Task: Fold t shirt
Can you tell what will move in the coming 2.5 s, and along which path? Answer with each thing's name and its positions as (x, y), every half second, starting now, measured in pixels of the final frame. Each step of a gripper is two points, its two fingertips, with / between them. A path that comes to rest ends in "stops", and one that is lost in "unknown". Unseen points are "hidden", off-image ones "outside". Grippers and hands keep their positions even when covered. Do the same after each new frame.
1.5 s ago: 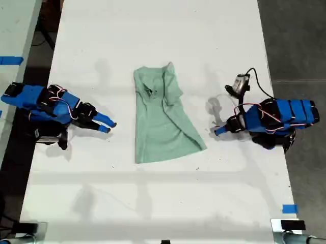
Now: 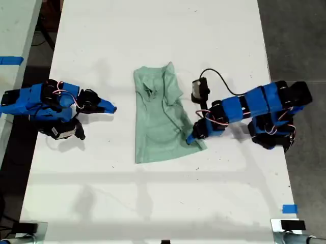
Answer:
right gripper: (187, 143)/(196, 141) (193, 141)/(197, 141) (189, 144)/(190, 145) (175, 149)/(177, 150) (179, 143)/(183, 143) (183, 137)/(189, 137)

